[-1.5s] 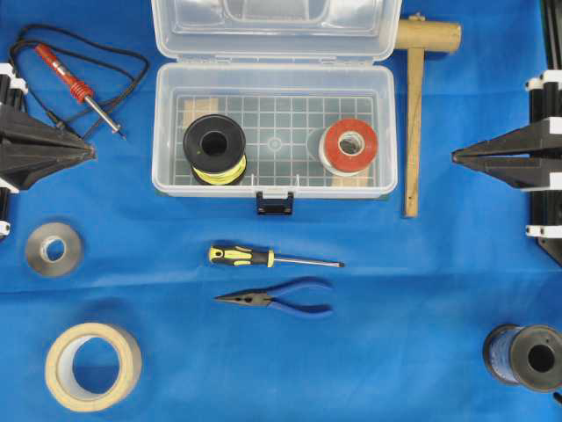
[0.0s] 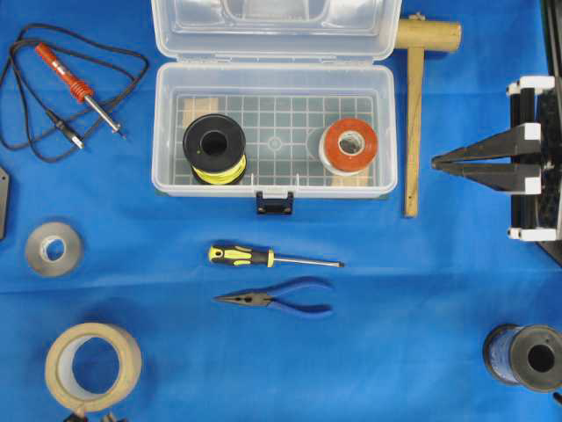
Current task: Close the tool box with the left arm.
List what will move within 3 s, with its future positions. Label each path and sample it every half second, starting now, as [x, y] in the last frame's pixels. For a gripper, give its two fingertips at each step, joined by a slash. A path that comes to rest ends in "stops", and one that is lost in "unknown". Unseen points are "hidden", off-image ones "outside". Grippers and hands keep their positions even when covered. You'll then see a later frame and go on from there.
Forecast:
clear plastic toolbox lid: [276, 25] [276, 25] [278, 27] [281, 66] [277, 114] stops
robot's left gripper: outside outside outside/[245, 16] [213, 67]/[225, 135] [174, 169]/[175, 241] [98, 126]/[80, 214] [66, 137]/[53, 214]

